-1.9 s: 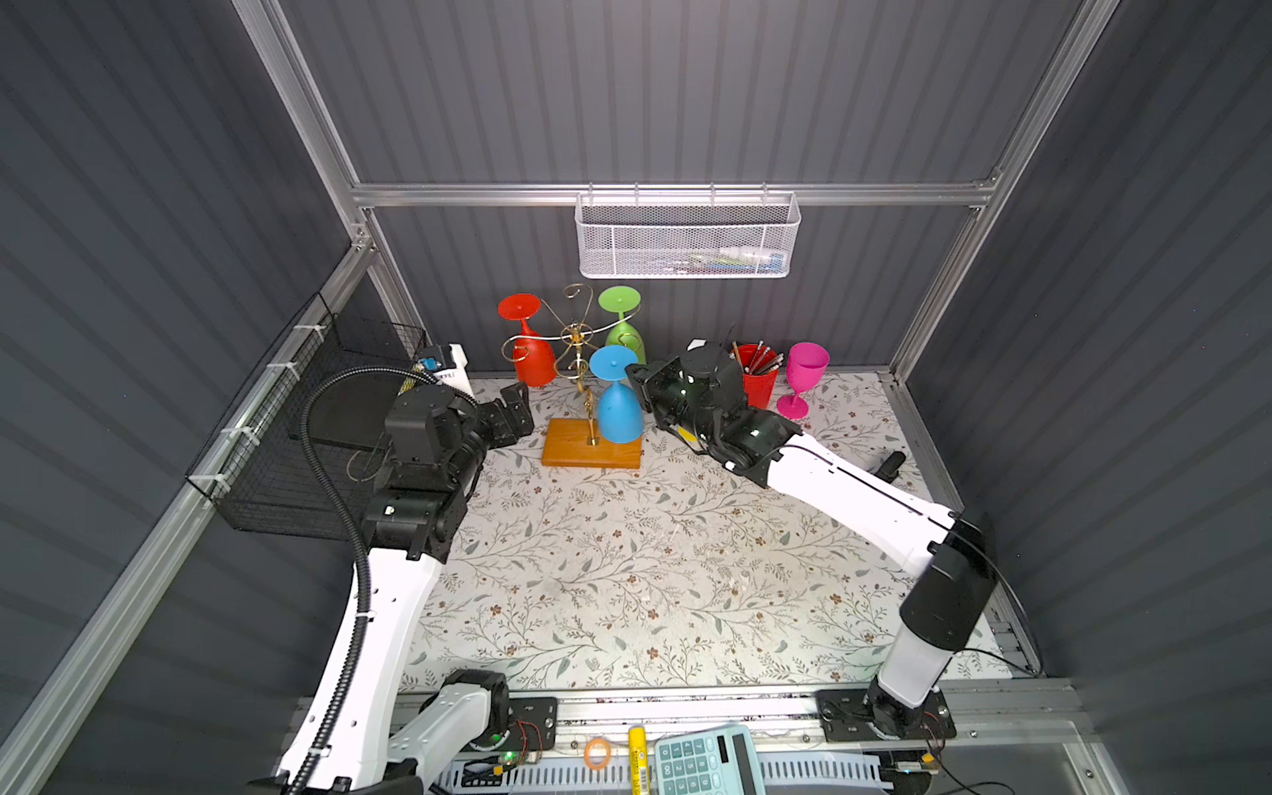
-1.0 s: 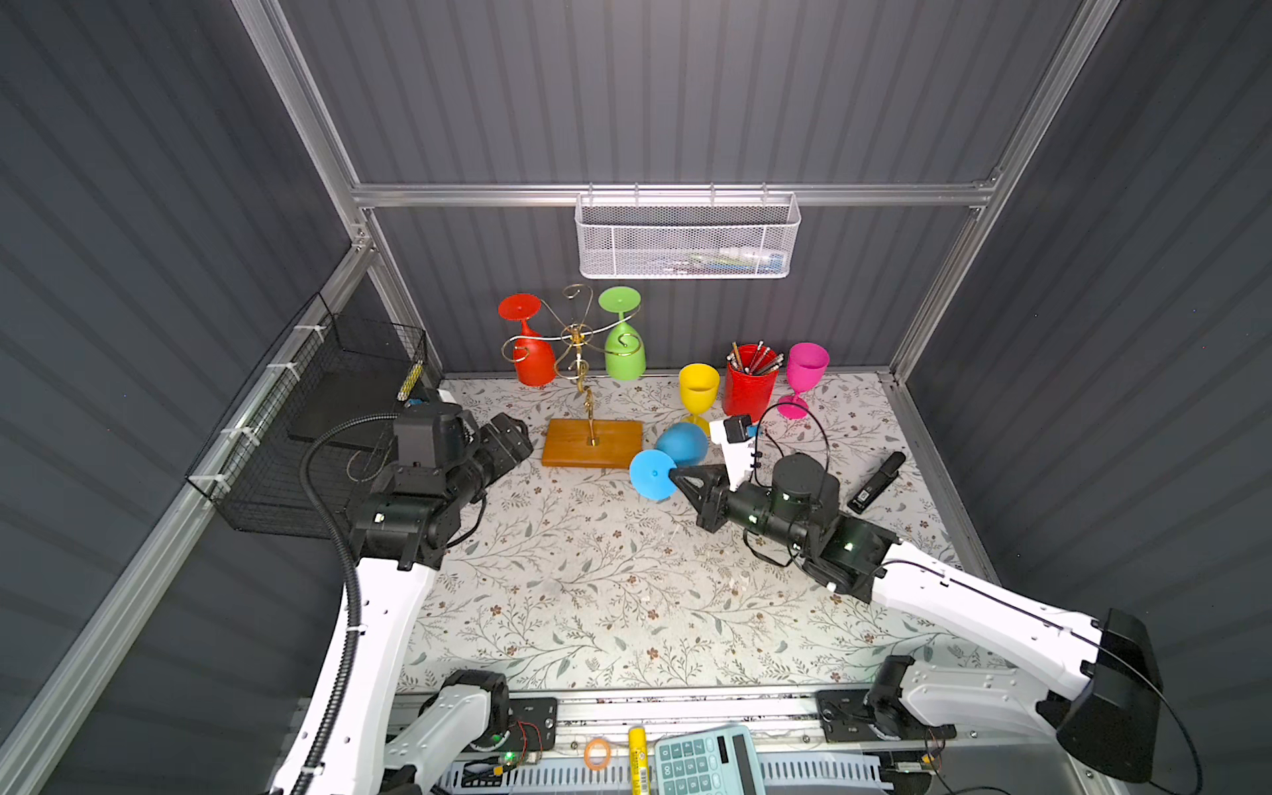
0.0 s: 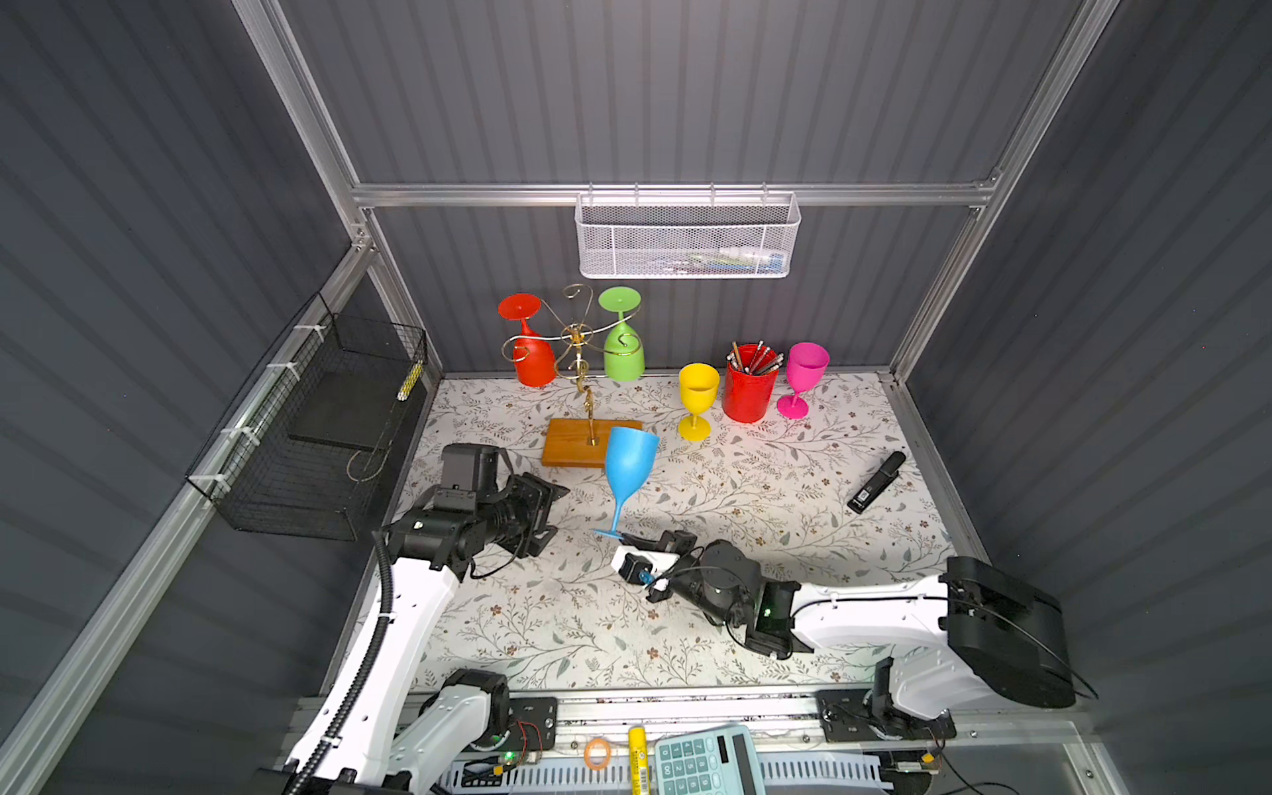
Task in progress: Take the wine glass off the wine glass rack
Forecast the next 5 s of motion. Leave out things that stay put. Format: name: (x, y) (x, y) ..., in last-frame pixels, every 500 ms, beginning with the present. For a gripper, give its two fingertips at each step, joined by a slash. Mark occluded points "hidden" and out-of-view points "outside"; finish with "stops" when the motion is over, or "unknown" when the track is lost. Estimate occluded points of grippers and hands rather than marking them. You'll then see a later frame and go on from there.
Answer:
blue wine glass: (628, 471) (622, 469) (616, 466) (623, 470) (628, 481) (640, 482) (651, 478) (654, 475) (654, 477) (664, 475) (761, 437)
robot's left gripper: (559, 523)/(569, 489) (584, 527)/(592, 503) (589, 523)/(593, 509) (591, 515)/(591, 514) (589, 521)/(589, 520) (604, 513)/(604, 512) (615, 499)/(615, 498) (620, 491)/(620, 491) (621, 494)/(621, 494) (612, 510)/(624, 485) (600, 518)/(620, 489)
robot's right gripper: (621, 537)/(622, 535) (615, 531)/(616, 529) (609, 530)/(610, 528) (608, 534)/(608, 532) (609, 548)/(624, 517) (678, 494)/(707, 465) (670, 467)/(697, 455) (655, 473)/(678, 464) (646, 474)/(656, 469) (659, 468)/(661, 467) (746, 428)/(748, 428)

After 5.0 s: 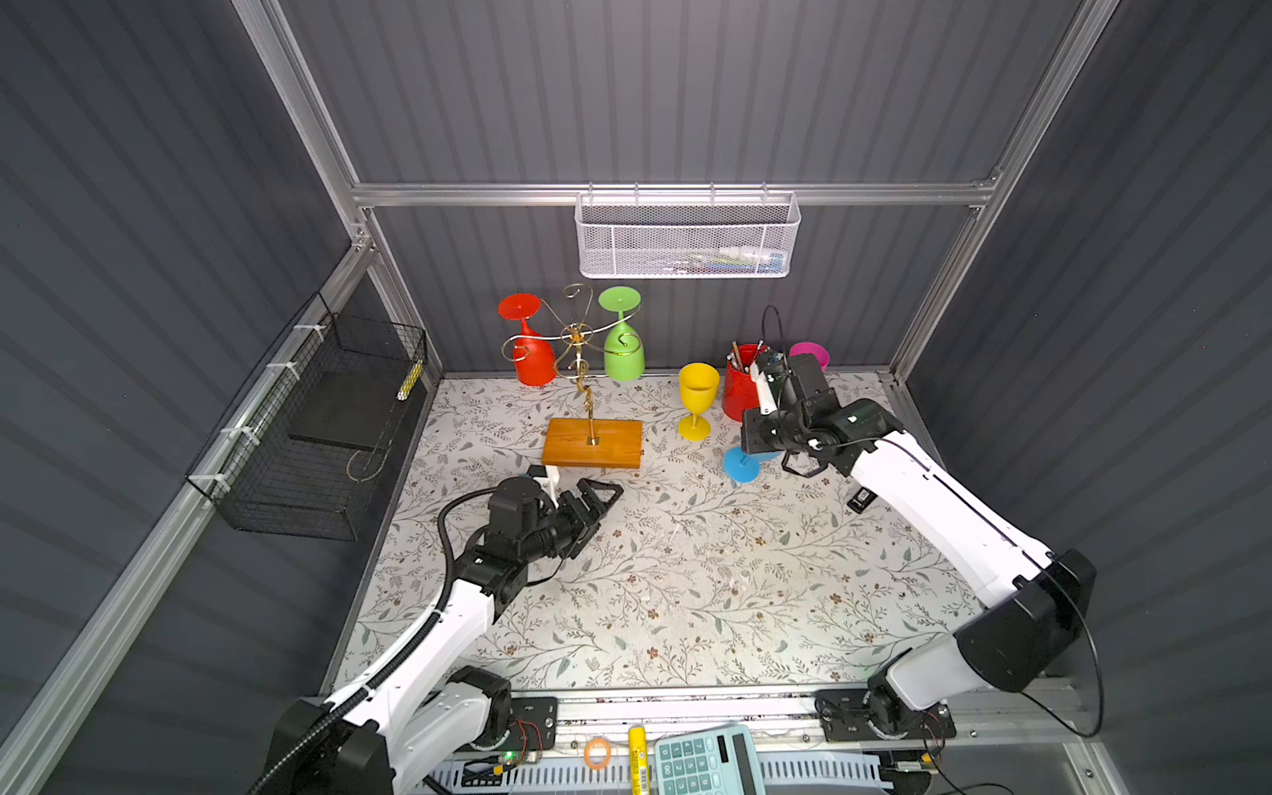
blue wine glass: (761, 437) (809, 427) stops
robot's left gripper: (600, 518)/(620, 489) (586, 525)/(612, 497) (583, 516)/(611, 488) (581, 514)/(610, 486) (577, 510)/(607, 482) (547, 479)/(587, 452) (519, 404)/(559, 373) (492, 342)/(521, 313) (490, 323)/(511, 297) (490, 323)/(506, 299) (505, 312)/(511, 294)
robot's right gripper: (746, 428)/(748, 428) (792, 417)/(794, 417) (800, 396)/(802, 396) (796, 396)/(798, 396) (791, 400)/(799, 400) (782, 401)/(813, 400) (756, 406)/(791, 404) (705, 443)/(738, 432) (686, 456)/(717, 441) stops

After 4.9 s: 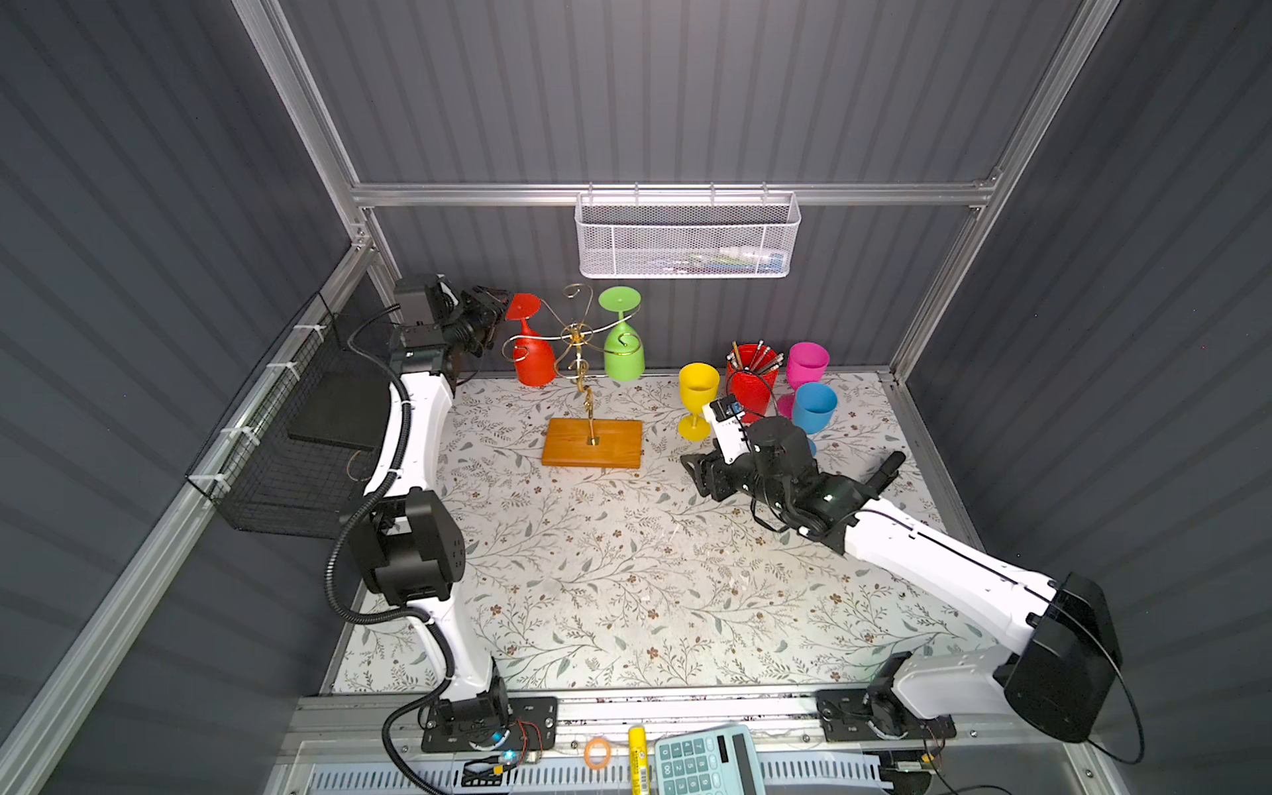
robot's left gripper: (502, 312)/(509, 292) (508, 305)/(511, 294) (509, 302)/(509, 301) (509, 301)/(509, 301) (509, 302)/(509, 302) (505, 292)/(505, 292) (508, 287)/(508, 287) (523, 287)/(523, 287) (522, 297)/(522, 297) stops

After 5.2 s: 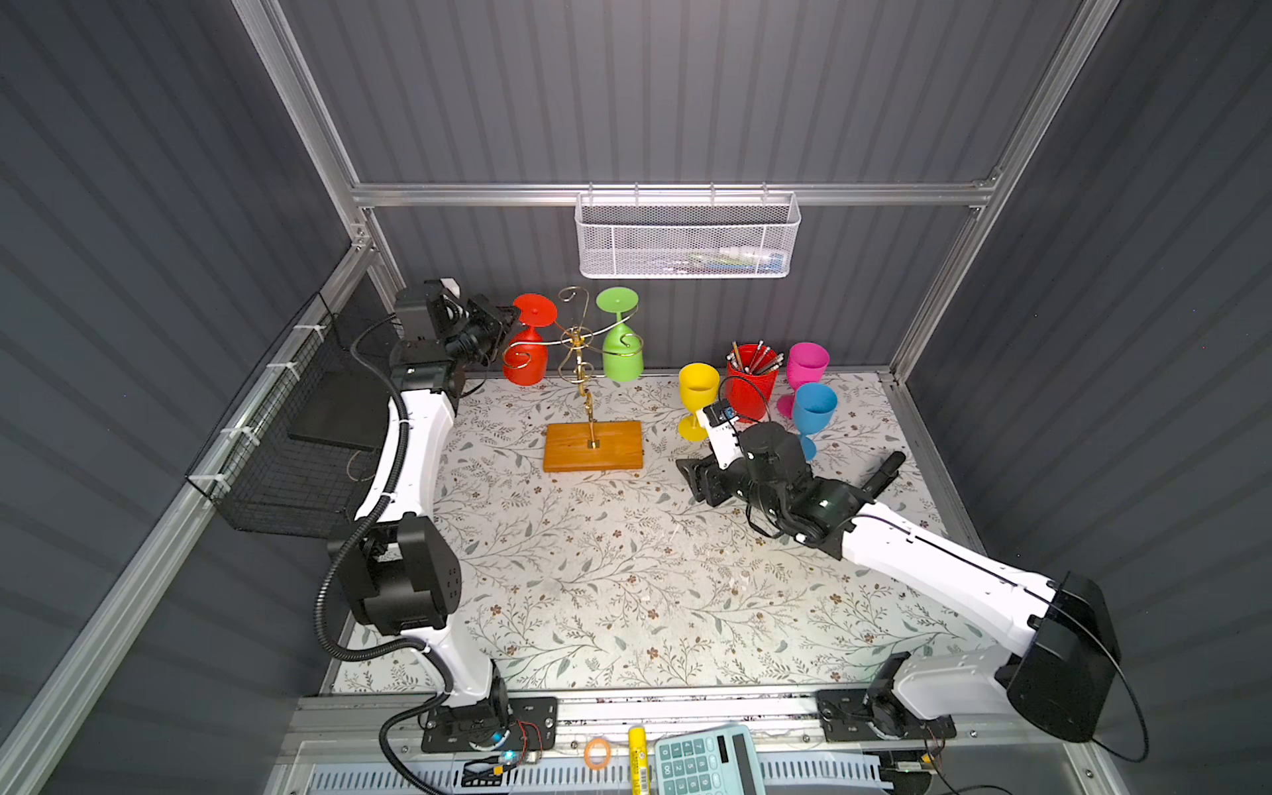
red wine glass: (527, 342) (516, 346) (505, 351) (495, 336) (483, 309) (557, 328) (652, 358) (746, 388) (759, 395) (765, 403) (777, 410)
robot's left gripper: (517, 309)/(517, 308) (509, 314)/(509, 313) (502, 315)/(502, 315) (492, 302)/(492, 301) (481, 277)/(481, 277) (548, 245)/(548, 245) (718, 314)/(718, 315) (799, 434)/(799, 434) (790, 448)/(790, 449) (797, 467)/(797, 467) (804, 472)/(804, 473)
robot's right gripper: (677, 463)/(708, 446) (676, 463)/(708, 446) (675, 464)/(707, 447) (675, 465)/(706, 447) (675, 464)/(707, 447) (701, 448)/(736, 438) (803, 417)/(834, 429) (849, 436)/(867, 461) (839, 447)/(848, 476) (827, 439)/(832, 468) (821, 447)/(824, 467)

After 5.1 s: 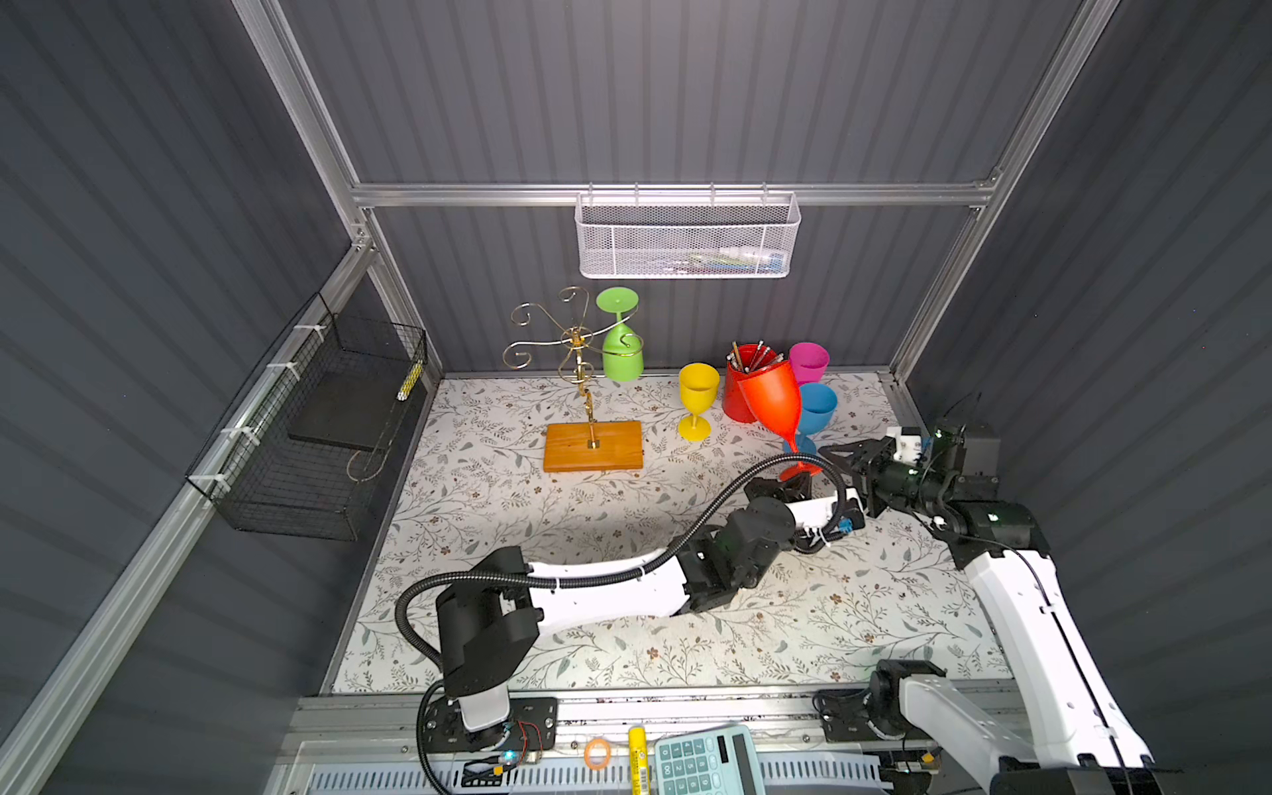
red wine glass: (779, 411) (786, 415) (788, 412) (792, 410) (794, 413) (797, 415) (793, 421) (789, 425) (783, 425) (760, 430) (729, 454)
robot's left gripper: (805, 473)/(805, 473) (811, 476)/(811, 476) (811, 474)/(812, 475) (781, 438)/(807, 475) (737, 382)/(779, 414) (765, 393)/(799, 415) (779, 398)/(810, 415) (786, 408)/(801, 416) (790, 413)/(791, 413) (774, 420)/(775, 420) (748, 448)/(748, 448)
robot's right gripper: (820, 450)/(823, 467) (816, 463)/(818, 471) (817, 462)/(817, 464) (819, 454)/(819, 456) (820, 457)/(821, 459) (824, 453)/(824, 455) (823, 456)/(823, 457) (818, 457)/(818, 458) (816, 457)/(817, 458) (819, 452)/(837, 468) (827, 441)/(858, 463)

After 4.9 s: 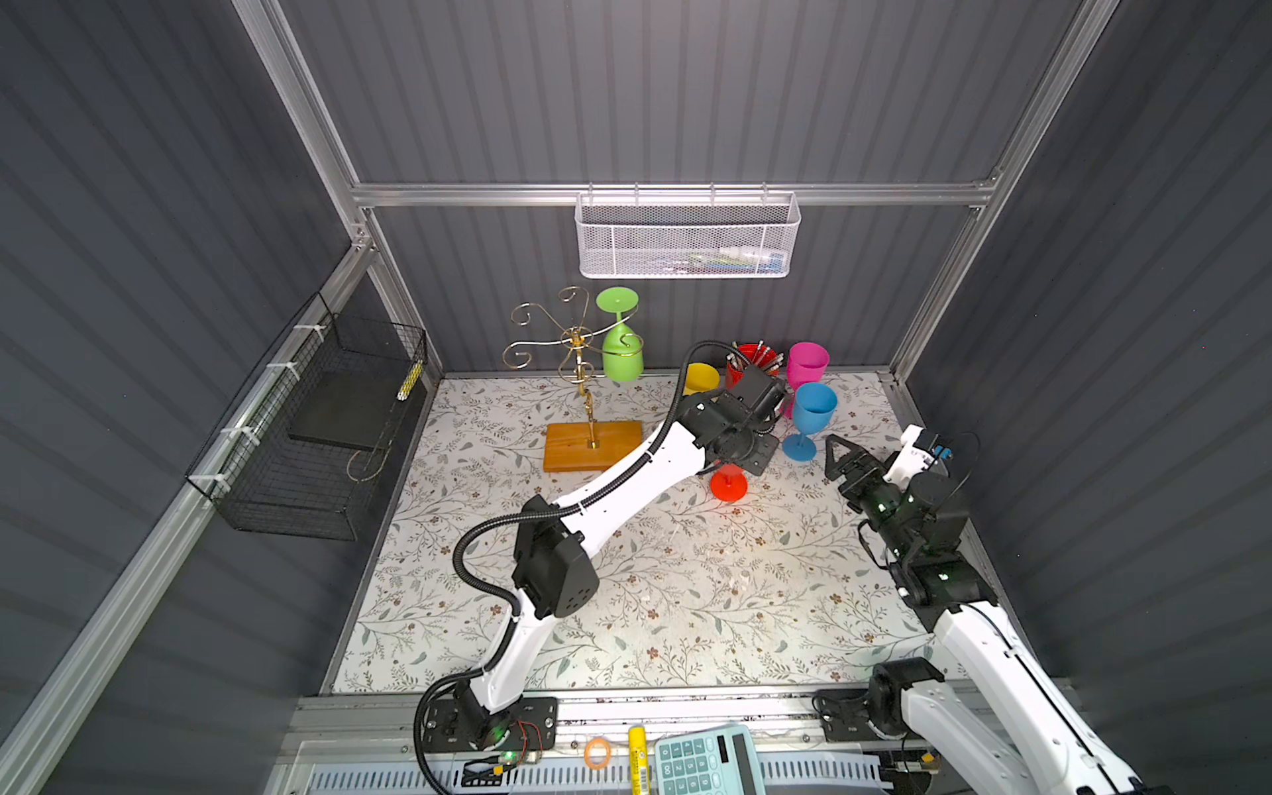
red wine glass: (733, 455) (712, 447) stops
green wine glass: (620, 338) (620, 338) (620, 338) (620, 338) (620, 338) (620, 338) (620, 338) (622, 338) (622, 338) (622, 358) (614, 378)
robot's left gripper: (753, 446)/(753, 446) (735, 443)/(735, 444) (729, 435)/(729, 435) (730, 433)/(730, 433) (716, 409)/(749, 429) (710, 366)/(756, 390) (642, 323)/(696, 342) (556, 344)/(611, 354) (531, 360)/(586, 367) (498, 373)/(555, 376) (465, 376)/(523, 373)
robot's right gripper: (830, 438)/(858, 458) (823, 447)/(856, 469) (820, 444)/(854, 466) (819, 443)/(853, 464) (818, 437)/(852, 458) (829, 413)/(864, 434) (778, 376)/(811, 392) (713, 378)/(751, 386) (704, 382)/(743, 387) (693, 388)/(732, 393) (667, 365)/(695, 381)

